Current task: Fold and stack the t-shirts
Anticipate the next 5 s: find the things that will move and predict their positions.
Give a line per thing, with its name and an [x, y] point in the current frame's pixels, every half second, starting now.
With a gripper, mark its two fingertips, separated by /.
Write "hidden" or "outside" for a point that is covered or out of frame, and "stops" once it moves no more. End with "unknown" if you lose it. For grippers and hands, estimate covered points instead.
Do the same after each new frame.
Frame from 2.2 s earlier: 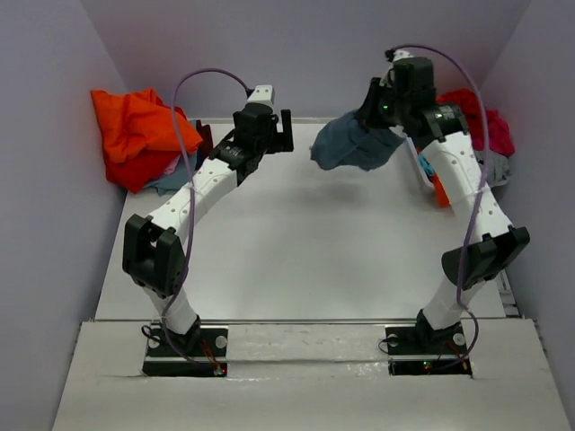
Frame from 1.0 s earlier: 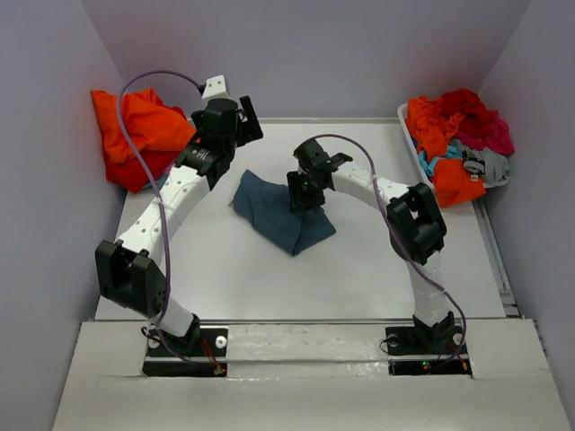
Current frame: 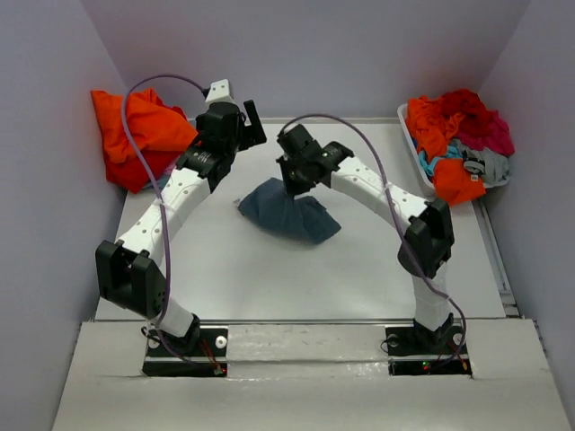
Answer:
dark blue-grey t-shirt: [287, 211] [311, 176] [310, 214] [308, 231] [303, 230] [298, 223] [310, 205] [327, 192] [300, 204] [297, 214] [297, 223]
robot's left gripper: [229, 135]/[259, 127] [231, 138]/[261, 131] [231, 139]/[261, 131] [230, 138]/[259, 130] [230, 140]/[259, 132] [230, 140]/[259, 132] [230, 140]/[260, 132] [233, 142]/[262, 134] [233, 142]/[262, 135] [233, 142]/[262, 135] [227, 147]/[256, 139]
robot's right gripper: [288, 190]/[289, 190] [331, 124]/[332, 124] [290, 175]/[306, 171] [280, 197]/[304, 190] [295, 216]/[307, 213] [298, 212]/[299, 211] [307, 162]/[309, 162] [339, 139]/[341, 138] [309, 162]/[311, 161] [304, 159]/[306, 159] [304, 164]/[327, 162]

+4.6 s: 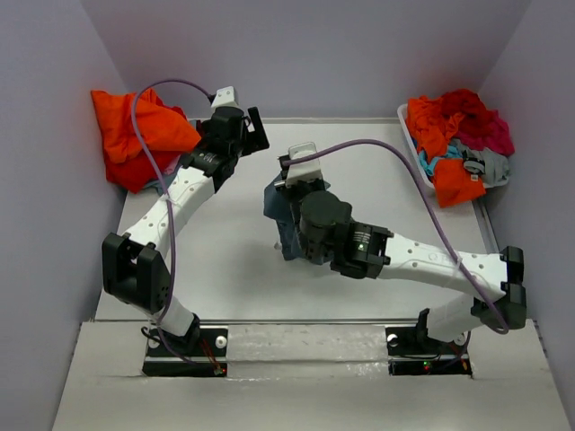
dark blue-grey t-shirt: [299, 218] [296, 224] [295, 228] [295, 228] [295, 228] [295, 228] [295, 228] [295, 228] [295, 228] [298, 228] [316, 226]
robot's left gripper: [233, 142]/[262, 135] [222, 149]/[251, 139] [206, 143]/[234, 130] stops
robot's right gripper: [298, 163]/[301, 162] [299, 169]/[326, 167] [280, 205]/[301, 201] [283, 219]/[292, 217] [275, 225]/[287, 223] [275, 230]/[280, 229] [277, 227]/[278, 226] [275, 220]/[296, 216] [281, 232]/[287, 231] [287, 228]/[289, 228] [333, 155]/[335, 155]

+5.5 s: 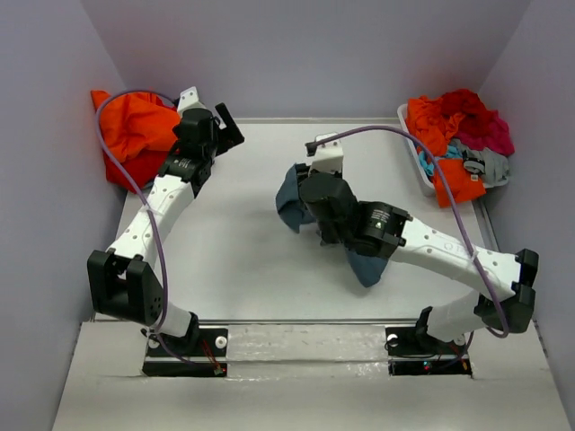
dark blue-grey t-shirt: [334, 224] [324, 238] [323, 238] [322, 237] [322, 237] [322, 237] [322, 237] [321, 236] [319, 233] stops
robot's left gripper: [209, 141]/[236, 129] [215, 142]/[242, 131] [253, 167]/[281, 161] [267, 222]/[293, 217] [277, 228]/[303, 224] [278, 232]/[304, 228] [278, 233]/[304, 229] [278, 232]/[305, 228] [277, 227]/[304, 223] [271, 225]/[298, 221] [272, 227]/[290, 224]
robot's right gripper: [306, 173]/[323, 170] [299, 185]/[328, 184] [332, 219]/[356, 222] [333, 240]/[354, 244] [348, 254]/[355, 256] [345, 256]/[363, 262] [353, 275]/[369, 280] [356, 276]/[358, 277] [351, 261]/[353, 262] stops

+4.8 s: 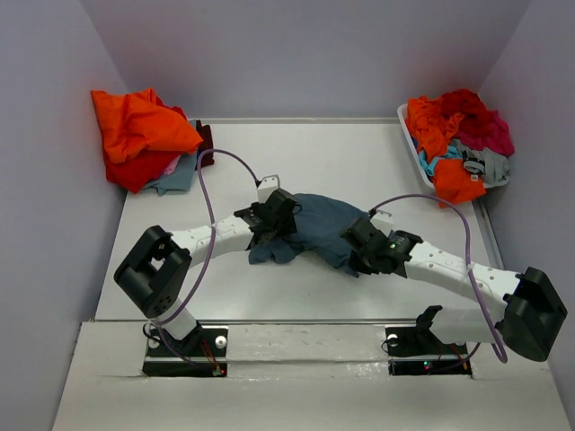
dark blue-grey t-shirt: [318, 232] [318, 232] [318, 232] [310, 234] [302, 228] [295, 222] [267, 227] [266, 229] [279, 230] [289, 230] [291, 230]
robot's left gripper: [274, 227]/[290, 224] [275, 228]/[286, 225] [281, 231]/[281, 231] [283, 220]/[283, 220] [268, 198]/[268, 198] [254, 187]/[254, 187] [259, 182]/[259, 182] [268, 177]/[268, 177] [281, 175]/[281, 175] [282, 176]/[282, 176] [287, 180]/[287, 180]
robot's right gripper: [352, 262]/[354, 263] [353, 263]/[354, 264] [353, 263]/[355, 264] [355, 246]/[357, 247] [359, 206]/[361, 207] [366, 202]/[368, 202] [353, 207]/[367, 208] [323, 223]/[338, 222] [294, 253]/[306, 251] [277, 263]/[290, 259] [271, 274]/[284, 270]

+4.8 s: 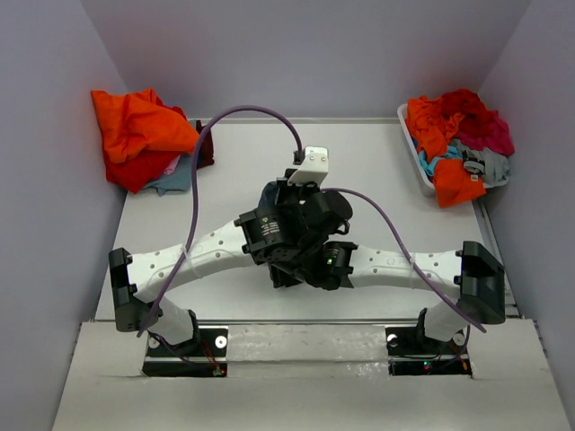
dark blue-grey t-shirt: [291, 230] [291, 230] [290, 226] [291, 223] [291, 222] [293, 222] [295, 224] [296, 224] [297, 231] [301, 244] [289, 247]
robot's left gripper: [287, 180]/[287, 180] [287, 181]/[287, 181] [285, 180]/[285, 180] [284, 180]/[284, 180] [286, 180]/[286, 180] [289, 181]/[289, 181] [290, 185]/[290, 185] [292, 188]/[292, 188] [287, 195]/[287, 195] [278, 196]/[278, 196] [228, 195]/[228, 195]
robot's right gripper: [271, 273]/[284, 269] [275, 273]/[279, 272] [265, 274]/[281, 270] [272, 272]/[274, 272] [261, 279]/[279, 275] [269, 278]/[291, 276] [279, 267]/[302, 267] [294, 264]/[296, 265] [306, 260]/[307, 260] [335, 249]/[335, 249] [353, 229]/[354, 229]

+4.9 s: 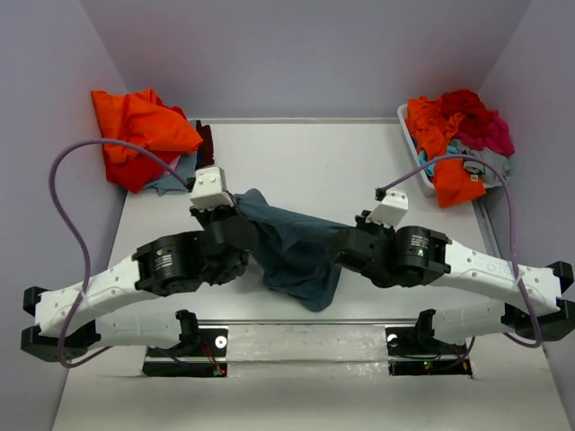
dark blue-grey t-shirt: [291, 248] [284, 242] [287, 226] [295, 209] [302, 191] [292, 186] [286, 191] [288, 188] [292, 194] stops
robot's left gripper: [234, 197]/[234, 197] [233, 186]/[233, 186] [223, 176]/[223, 176] [222, 166]/[222, 166] [229, 136]/[229, 136] [228, 121]/[228, 121] [244, 149]/[244, 149] [246, 135]/[246, 135] [225, 144]/[240, 139] [213, 148]/[238, 143] [220, 178]/[245, 175]
robot's right gripper: [353, 233]/[354, 233] [361, 213]/[361, 213] [373, 191]/[374, 191] [393, 154]/[394, 154] [399, 138]/[400, 138] [374, 125]/[375, 125] [363, 139]/[363, 139] [354, 128]/[355, 128] [351, 140]/[358, 142] [349, 142]/[371, 149] [320, 192]/[340, 195]

